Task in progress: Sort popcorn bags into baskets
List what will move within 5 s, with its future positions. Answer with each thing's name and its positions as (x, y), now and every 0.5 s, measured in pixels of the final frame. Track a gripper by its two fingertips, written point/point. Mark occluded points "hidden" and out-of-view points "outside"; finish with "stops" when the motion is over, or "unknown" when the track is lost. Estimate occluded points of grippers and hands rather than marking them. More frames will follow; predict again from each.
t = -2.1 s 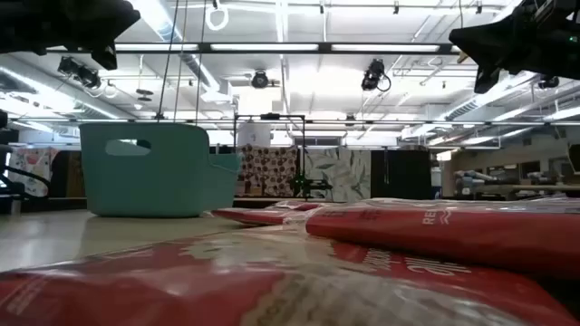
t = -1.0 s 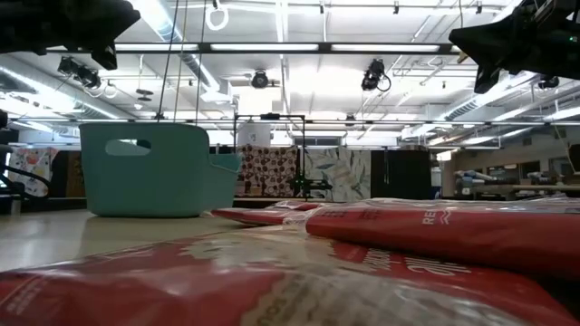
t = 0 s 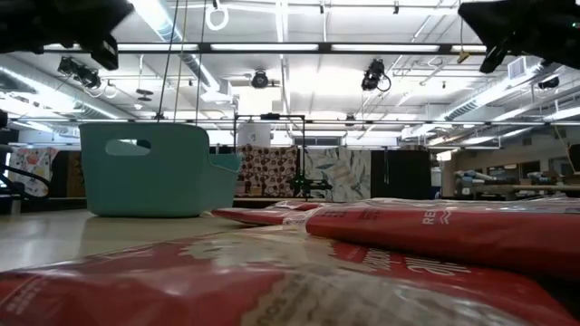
red popcorn bag: (328, 208) (328, 208) (328, 208) (328, 208) (328, 208) (328, 208) (328, 208) (327, 207) (310, 176) (290, 139) (266, 106)
robot's left gripper: (128, 2)/outside outside (144, 16)/(140, 10) (147, 27)/(146, 22) (147, 28)/(146, 23) (148, 30)/(146, 25) (148, 30)/(146, 25) (148, 30)/(146, 25) (148, 30)/(146, 25) (143, 28)/(140, 22) (140, 22)/(137, 15)
robot's right gripper: (460, 6)/(459, 9) (462, 3)/(461, 6) (414, 42)/(414, 43) (367, 98)/(368, 101) (362, 150)/(361, 145) (371, 200)/(360, 179) (363, 219)/(354, 194) (351, 215)/(347, 199) (339, 186)/(339, 185) (306, 121)/(306, 121) (274, 94)/(274, 93)

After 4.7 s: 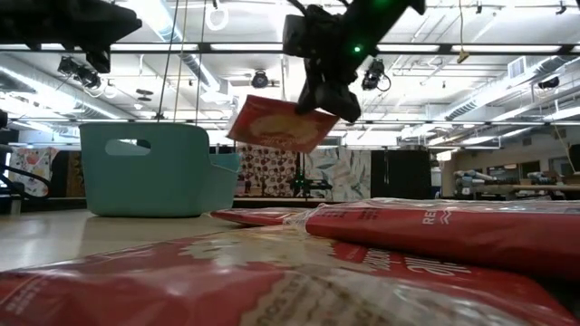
red popcorn bag: (282, 124) (256, 94) (230, 63) (202, 63) (181, 123) hidden hidden hidden hidden hidden hidden
robot's left gripper: (141, 24)/(137, 17) (140, 18)/(136, 10) (139, 7)/outside (138, 5)/outside (138, 3)/outside (138, 5)/outside (139, 11)/(135, 3) (142, 22)/(139, 16) (145, 25)/(143, 21) (145, 26)/(143, 21) (140, 16)/(136, 10)
robot's right gripper: (298, 111)/(297, 110) (255, 80)/(255, 79) (240, 55)/(240, 54) (229, 47)/(229, 46) (206, 114)/(206, 113) (203, 146)/(197, 134) (232, 128)/(227, 114) (295, 143)/(294, 135) (347, 172)/(346, 167) (403, 160)/(391, 156) (527, 170)/(483, 156)

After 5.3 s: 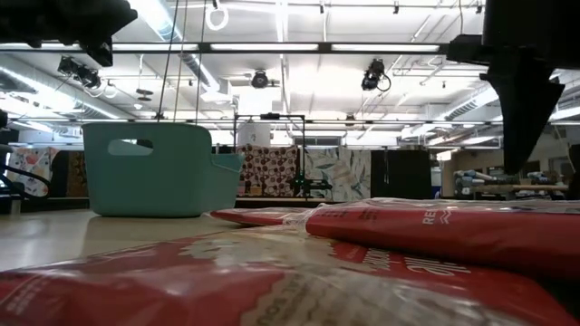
red popcorn bag: (444, 206) (445, 204) (441, 199) (419, 177) (396, 155) (357, 133) (292, 109) (242, 89) (202, 93) (184, 123) (186, 158)
red popcorn bag: (458, 235) (458, 237) (456, 238) (449, 237) (442, 236) stops
red popcorn bag: (275, 216) (275, 216) (272, 216) (261, 216) (250, 216) (244, 216) stops
robot's left gripper: (136, 16)/(132, 10) (139, 27)/(134, 20) (139, 27)/(134, 20) (139, 27)/(134, 20) (139, 27)/(134, 20) (138, 27)/(133, 21) (125, 12)/(118, 4) stops
robot's right gripper: (572, 198)/(512, 174) outside/(527, 185) (528, 219)/(492, 189) (480, 238)/(464, 221) (443, 192)/(440, 188) (370, 100)/(369, 97) (291, 99)/(290, 96) (261, 76)/(260, 74) (232, 88)/(230, 86) (207, 122)/(206, 120) (202, 156)/(199, 149)

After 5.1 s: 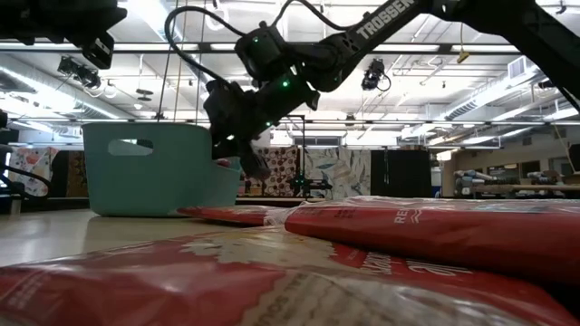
robot's right gripper: (201, 157)/(198, 149) (206, 155)/(201, 141) (223, 117)/(218, 104) (242, 111)/(235, 97) (286, 95)/(278, 85) (350, 108)/(343, 100) (395, 120)/(387, 108) (429, 143)/(424, 124) (405, 164)/(411, 153) (353, 177)/(361, 170) (352, 195)/(359, 187)

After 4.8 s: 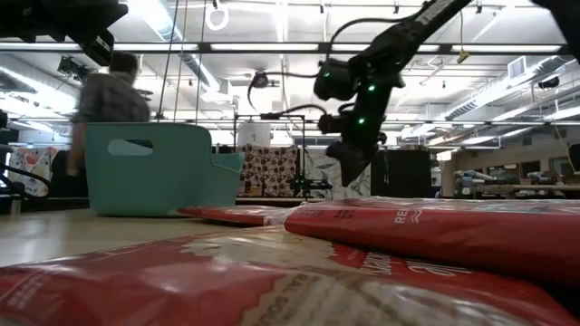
red popcorn bag: hidden hidden hidden hidden (387, 171) (360, 154) (326, 156) hidden hidden hidden hidden
robot's left gripper: (127, 11)/(120, 3) (127, 14)/(120, 6) (126, 14)/(120, 6) (126, 14)/(120, 6) (152, 41)/(146, 33) (191, 70)/(179, 53) (237, 84)/(226, 66) (252, 71)/(236, 47) (243, 67)/(225, 43) (223, 52)/(208, 32) (215, 52)/(200, 32)
robot's right gripper: (343, 185)/(351, 178) (355, 207)/(362, 197) (367, 212)/(371, 208) (369, 200)/(369, 200) (356, 142)/(356, 142) (345, 99)/(345, 99) (327, 78)/(327, 78) (353, 116)/(353, 116) (358, 156)/(358, 153) (340, 204)/(340, 195) (353, 224)/(351, 212)

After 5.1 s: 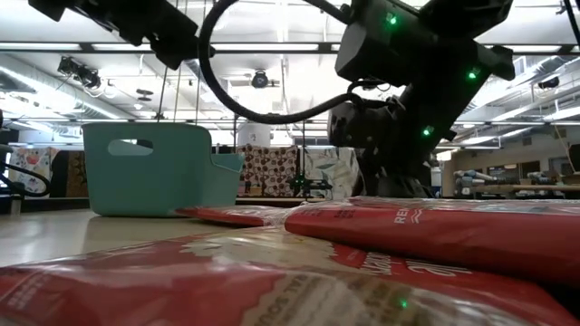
red popcorn bag: hidden (339, 187) (289, 120) (253, 86) (239, 67) (226, 54) (207, 80) (186, 120) hidden hidden hidden
robot's left gripper: (214, 53)/(198, 32) (212, 65)/(193, 53) (243, 93)/(230, 86) (255, 75)/(246, 60) (249, 74)/(247, 70) (237, 56)/(236, 54) (214, 92)/(215, 89) (198, 125)/(199, 123) (186, 138)/(191, 131) (177, 126)/(188, 117) (175, 73)/(179, 61)
robot's right gripper: (353, 222)/(352, 214) (335, 166)/(334, 166) (300, 58)/(300, 58) (271, 22)/(272, 22) (261, 1)/(261, 2) outside outside (294, 1)/(299, 6) outside/(295, 1) outside/(294, 1) (284, 27)/(289, 39)

